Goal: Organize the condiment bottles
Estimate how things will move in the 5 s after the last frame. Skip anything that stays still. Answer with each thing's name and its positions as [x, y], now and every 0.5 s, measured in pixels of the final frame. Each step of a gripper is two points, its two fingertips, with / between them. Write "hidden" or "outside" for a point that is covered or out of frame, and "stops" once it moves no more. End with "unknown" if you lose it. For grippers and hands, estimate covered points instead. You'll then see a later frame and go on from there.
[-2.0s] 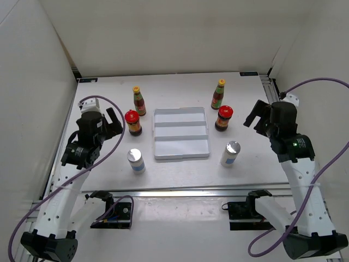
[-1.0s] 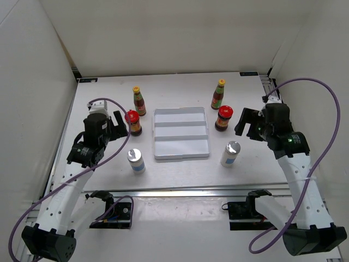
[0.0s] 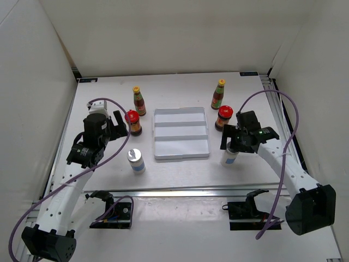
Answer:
white shaker with silver lid: [230, 154] [230, 154] [213, 131] [203, 139] [200, 139] stops
white shaker with silver lid: [136, 162] [136, 162] [136, 162] [136, 162] [136, 162] [136, 162] [136, 162] [136, 162] [137, 161] [149, 125] [162, 135]
robot's left gripper: [105, 129]/[124, 125] [104, 129]/[124, 125] [105, 129]/[124, 125] [104, 129]/[123, 125] [107, 129]/[126, 126] [120, 135]/[137, 133] [128, 150]/[146, 148] [127, 157]/[145, 154] [130, 157]/[143, 155] [142, 122]/[156, 121] [159, 130]/[173, 131]
robot's right gripper: [221, 147]/[240, 150] [223, 150]/[236, 151] [207, 126]/[220, 125] [197, 133]/[209, 131] [193, 135]/[206, 133] [192, 119]/[212, 117] [194, 119]/[214, 116] [194, 119]/[214, 116] [197, 121]/[217, 119] [209, 122]/[229, 120] [218, 125]/[240, 123]

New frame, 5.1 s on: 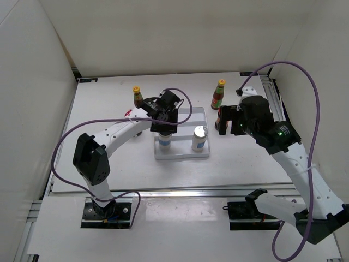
red-lidded sauce jar: [224, 118] [224, 118] [224, 118] [224, 118] [224, 118] [222, 115] [218, 108] [205, 107] [200, 121] stops
robot's left gripper: [159, 131]/[173, 132] [159, 133]/[173, 133] [150, 122]/[169, 124] [112, 125]/[133, 126] [115, 122]/[135, 125] [113, 122]/[134, 124] [113, 122]/[133, 124] [113, 122]/[134, 124] [113, 123]/[133, 124] [114, 123]/[134, 125] [106, 121]/[126, 119]
robot's right gripper: [219, 125]/[240, 123] [218, 126]/[240, 124] [224, 118]/[244, 119] [220, 110]/[239, 112] [218, 113]/[236, 115] [216, 117]/[233, 119] [219, 116]/[233, 118] [199, 108]/[213, 107] [194, 121]/[208, 121] [191, 119]/[208, 118] [201, 96]/[220, 94]

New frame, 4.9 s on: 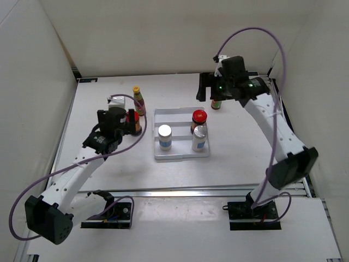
red-lidded sauce jar: [134, 123] [134, 123] [133, 123] [133, 120] [144, 101] [163, 115] [161, 123] stops
robot's left gripper: [109, 123]/[129, 123] [118, 113]/[135, 110] [124, 119]/[141, 117] [125, 121]/[139, 120] [139, 98]/[153, 98] [156, 114]/[170, 115] [155, 121]/[169, 122] [154, 119]/[170, 121] [137, 87]/[157, 89] [105, 127]/[125, 126] [100, 120]/[121, 118]
robot's right gripper: [197, 97]/[216, 96] [206, 115]/[225, 112] [210, 117]/[229, 113] [211, 119]/[231, 115] [213, 123]/[233, 119] [214, 124]/[234, 120] [214, 124]/[234, 120] [215, 124]/[235, 120] [220, 113]/[241, 112] [222, 93]/[241, 95] [214, 88]/[231, 88]

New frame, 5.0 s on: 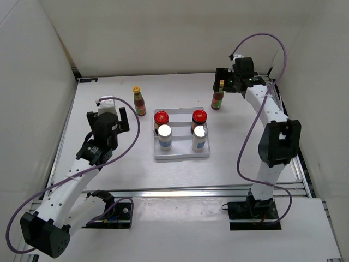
yellow-capped sauce bottle: [218, 95] [218, 95] [218, 95] [215, 93] [201, 96] [196, 104] [195, 107] stops
robot's left gripper: [100, 120]/[121, 118] [101, 120]/[122, 118] [101, 120]/[122, 118] [102, 121]/[122, 118] [102, 121]/[122, 118] [102, 121]/[123, 118] [102, 121]/[123, 118] [103, 121]/[123, 118] [111, 120]/[130, 119] [125, 102]/[143, 101] [132, 96]/[148, 97]
robot's right gripper: [214, 88]/[231, 88] [211, 87]/[224, 87] [218, 87]/[225, 87] [212, 83]/[218, 82] [198, 85]/[204, 84] [193, 93]/[199, 92] [192, 96]/[198, 95] [184, 99]/[201, 95] [202, 85]/[222, 82] [209, 110]/[229, 108] [212, 112]/[231, 109]

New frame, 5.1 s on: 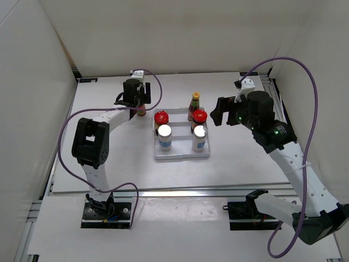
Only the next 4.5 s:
yellow-capped sauce bottle: [139, 102] [140, 102] [151, 95] [157, 104] [160, 108] stops
robot's left gripper: [133, 95]/[147, 96] [135, 94]/[144, 95] [145, 87]/[155, 89] [155, 93]/[164, 95] [156, 99]/[165, 101] [155, 97]/[171, 100] [153, 79]/[170, 83] [100, 104]/[122, 103] [86, 133]/[107, 127] [83, 134]/[104, 128]
robot's right gripper: [211, 113]/[231, 109] [210, 116]/[229, 111] [212, 119]/[232, 114] [213, 123]/[232, 118] [214, 124]/[233, 119] [215, 124]/[234, 119] [217, 124]/[237, 121] [225, 121]/[247, 119] [229, 124]/[251, 124] [235, 127]/[258, 129]

